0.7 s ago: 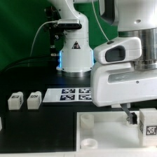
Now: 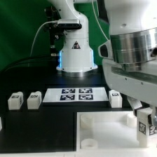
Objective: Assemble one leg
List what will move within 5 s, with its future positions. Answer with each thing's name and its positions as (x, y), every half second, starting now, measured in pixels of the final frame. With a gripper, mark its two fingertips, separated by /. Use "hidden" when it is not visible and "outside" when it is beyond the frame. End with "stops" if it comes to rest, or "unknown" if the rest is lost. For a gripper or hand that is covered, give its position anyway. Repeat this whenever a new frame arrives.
white square tabletop: (118, 134) (118, 134) (118, 134) (118, 134) (118, 134) (118, 133) (118, 125) (114, 124) (110, 131) stops
white tagged table leg: (149, 128) (149, 128) (149, 128) (149, 128) (149, 128) (149, 127) (149, 124) (144, 123) (138, 124) stops
gripper: (141, 118)/(153, 123) (147, 116)/(152, 123) (134, 116)/outside (129, 120)/outside (139, 122)/outside (142, 118)/outside (151, 112)/(156, 119) (156, 110)/(155, 119) (156, 106)/(156, 124) outside outside

